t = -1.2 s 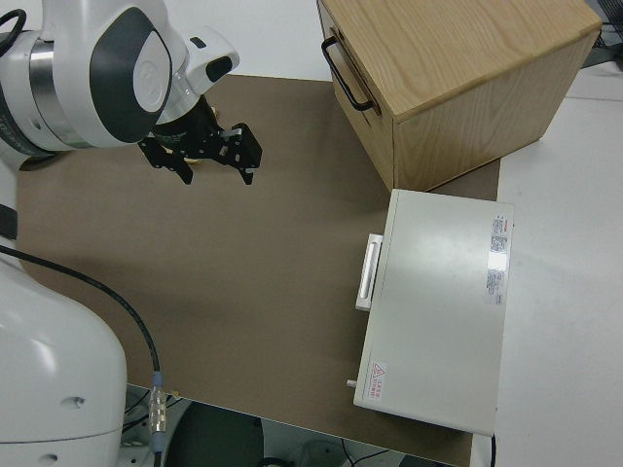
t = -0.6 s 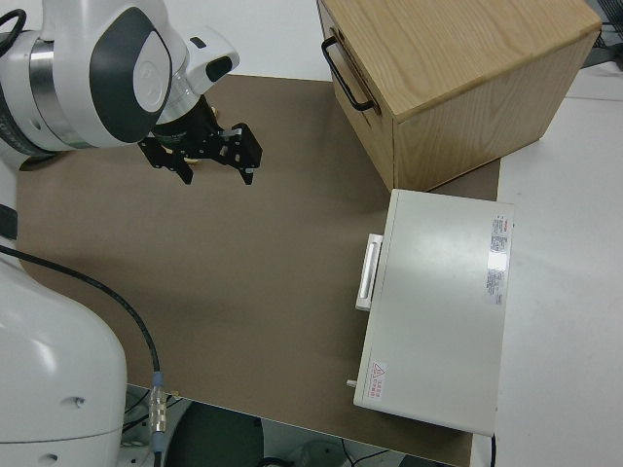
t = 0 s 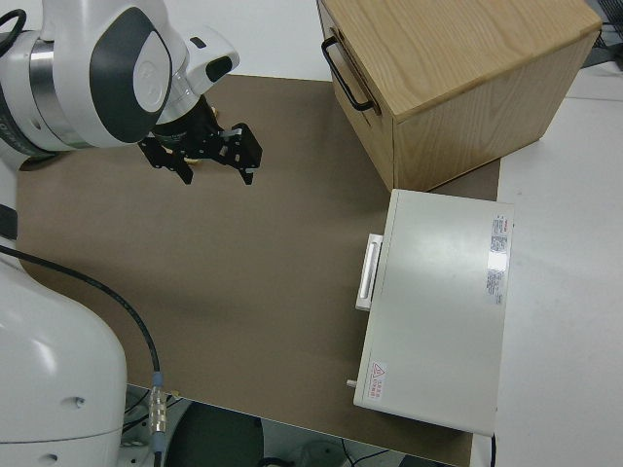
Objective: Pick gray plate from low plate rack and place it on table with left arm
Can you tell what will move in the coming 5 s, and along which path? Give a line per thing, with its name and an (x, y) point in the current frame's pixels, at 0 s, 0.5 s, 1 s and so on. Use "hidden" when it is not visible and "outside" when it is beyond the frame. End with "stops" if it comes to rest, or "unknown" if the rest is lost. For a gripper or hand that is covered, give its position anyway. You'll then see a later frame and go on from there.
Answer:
gray plate: hidden hidden hidden hidden hidden hidden (26, 230) (35, 236) (39, 241) stops

